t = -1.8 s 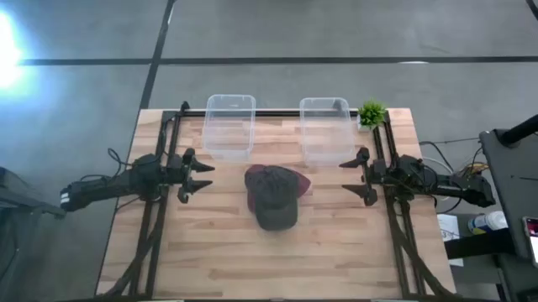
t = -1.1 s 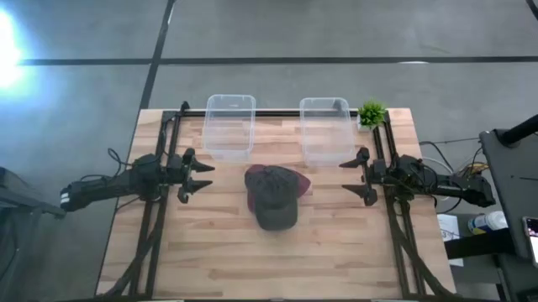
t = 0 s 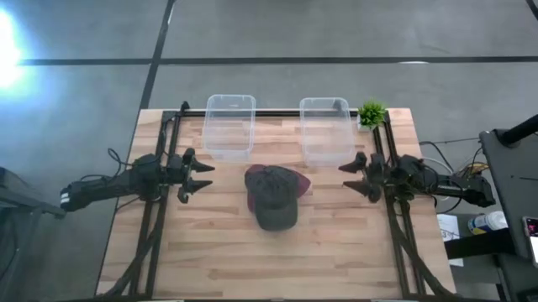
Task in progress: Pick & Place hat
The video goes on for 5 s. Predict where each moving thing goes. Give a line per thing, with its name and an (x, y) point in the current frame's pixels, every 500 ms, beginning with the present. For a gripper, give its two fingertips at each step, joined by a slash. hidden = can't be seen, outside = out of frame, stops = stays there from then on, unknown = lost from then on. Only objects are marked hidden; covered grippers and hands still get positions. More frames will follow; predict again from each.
black baseball cap: (275, 198) (275, 198) (275, 198) (275, 198) (275, 198) (273, 198) (267, 198) (260, 199) (259, 200) (258, 200) (265, 201)
black baseball cap: (270, 195) (270, 195) (270, 195) (270, 195) (270, 195) (268, 196) (260, 197) (252, 198) (251, 198) (251, 198) (258, 201)
robot's left gripper: (215, 171)/(213, 182) (214, 161)/(215, 172) (214, 163)/(212, 168) (209, 155)/(204, 155) (210, 165)/(202, 166) (211, 166)/(204, 167) (212, 166)/(205, 166) (213, 167)/(207, 167) (218, 187)/(217, 188) (228, 198)/(231, 201) (243, 202)/(246, 205)
robot's right gripper: (344, 182)/(338, 170) (352, 164)/(342, 162) (337, 158)/(331, 156) (311, 181)/(318, 176) (296, 215)/(305, 211) (289, 211)/(295, 212) (279, 208)/(284, 209) (273, 200)/(276, 200) (271, 204)/(276, 204) (267, 205)/(274, 204) (265, 203)/(272, 201)

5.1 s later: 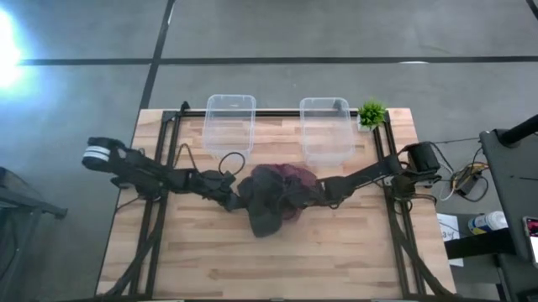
black baseball cap: (266, 201) (274, 203) (278, 203) (272, 206) (272, 208) (274, 209) (274, 209) (274, 206) (315, 144) (328, 115) (323, 133)
black baseball cap: (260, 202) (269, 204) (274, 205) (267, 209) (266, 212) stops
maroon baseball cap: (285, 190) (293, 186) (299, 185) stops
maroon baseball cap: (283, 191) (292, 188) (298, 187) stops
robot's left gripper: (246, 203)/(249, 206) (249, 203)/(250, 207) (243, 197)/(246, 201) (249, 198)/(252, 202) (257, 199)/(260, 204) (259, 200)/(261, 204) (259, 200)/(261, 204) (259, 200)/(261, 204) (250, 197)/(253, 202) (251, 194)/(254, 199) (250, 194)/(254, 198)
robot's right gripper: (264, 206)/(272, 204) (264, 206)/(267, 205) (268, 205)/(276, 203) (281, 200)/(294, 194) (273, 201)/(285, 196) (273, 208)/(282, 203) (272, 214)/(280, 209) (273, 210)/(273, 210) (312, 153)/(312, 153) (324, 123)/(324, 123) (325, 134)/(328, 134)

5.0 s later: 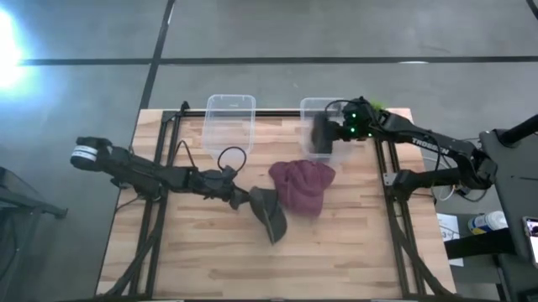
black baseball cap: (269, 213) (271, 216) (272, 218) (274, 219) (274, 220) (297, 177) (319, 133) (319, 131) stops
robot's left gripper: (250, 194)/(254, 198) (250, 199)/(255, 202) (256, 202)/(259, 206) (256, 203)/(259, 207) (258, 203)/(261, 207) (255, 210)/(256, 215) (254, 205)/(256, 211) (255, 197)/(257, 203) (256, 191)/(259, 197) (269, 187)/(272, 194) (280, 196)/(284, 202)
robot's right gripper: (325, 134)/(328, 134) (302, 162)/(309, 158) (273, 218)/(281, 212) (266, 232)/(275, 225) (271, 232)/(275, 228) (285, 201)/(285, 201) (325, 125)/(325, 125) (322, 134)/(322, 134) (315, 133)/(323, 131) (308, 174)/(316, 167) (313, 196)/(322, 191)

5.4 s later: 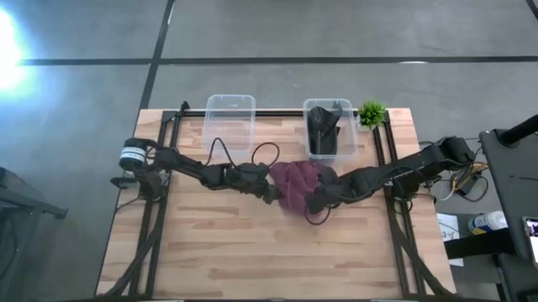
maroon baseball cap: (301, 186) (306, 186) (303, 183) (302, 178) (266, 146) (230, 119) (232, 137) stops
maroon baseball cap: (299, 188) (303, 187) (296, 179) (290, 172) (287, 172) (284, 173) (284, 173) (284, 173) (278, 184) (271, 199) (271, 199)
robot's left gripper: (282, 191)/(287, 194) (292, 190)/(297, 192) (304, 189)/(307, 193) (303, 194)/(303, 194) (265, 160)/(265, 160) (233, 134)/(233, 134) (227, 137)/(232, 138) (235, 159)/(237, 165) (229, 200)/(232, 205) (228, 203)/(231, 203) (239, 203)/(244, 203)
robot's right gripper: (313, 199)/(322, 194) (310, 206)/(318, 201) (309, 206)/(316, 200) (307, 203)/(313, 198) (315, 177)/(322, 171) (301, 174)/(308, 167) (294, 188)/(301, 181) (282, 189)/(289, 183) (269, 193)/(276, 189) (265, 206)/(270, 201) (275, 210)/(282, 206)

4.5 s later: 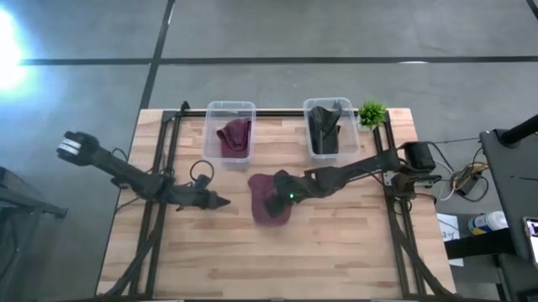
maroon baseball cap: (271, 199) (271, 199) (275, 199) (278, 201) (281, 202) (282, 202) (281, 201) (279, 199) (277, 198) (278, 198) (275, 204)
robot's left gripper: (228, 203)/(231, 203) (239, 203)/(244, 203) (255, 193)/(260, 194) (268, 193)/(272, 195) (269, 200)/(271, 202) (267, 200)/(271, 203) (261, 200)/(266, 205) (260, 200)/(265, 206) (262, 202)/(266, 208) (266, 194)/(269, 202) (271, 185)/(273, 194)
robot's right gripper: (265, 206)/(270, 201) (275, 210)/(282, 206) (286, 216)/(293, 212) (287, 218)/(294, 214) (291, 219)/(298, 215) (300, 210)/(307, 208) (295, 212)/(302, 211) (286, 201)/(292, 200) (278, 207)/(284, 203) (284, 211)/(288, 201) (277, 241)/(279, 231)

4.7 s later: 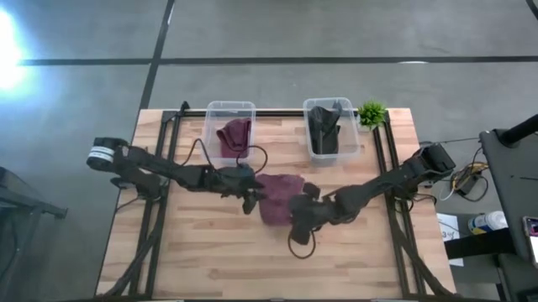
maroon baseball cap: (278, 198) (274, 209) (269, 219) (268, 221) (265, 223) (261, 214) (259, 188) (257, 162) (248, 133) (236, 118) (232, 118)
robot's left gripper: (266, 187)/(269, 196) (274, 184)/(277, 192) (259, 210)/(263, 217) (255, 200)/(258, 209) (253, 206)/(253, 217) (247, 224)/(247, 235) (248, 226)/(249, 236) (238, 192)/(240, 201) (205, 157)/(208, 167) (193, 151)/(197, 161) (187, 145)/(190, 155)
robot's right gripper: (287, 218)/(289, 209) (276, 249)/(278, 239) (290, 252)/(295, 243) (272, 267)/(280, 266) (264, 260)/(272, 261) (263, 246)/(271, 247) (263, 239)/(265, 239) (267, 212)/(267, 212) (258, 139)/(258, 139) (236, 133)/(237, 133) (234, 142)/(238, 141)

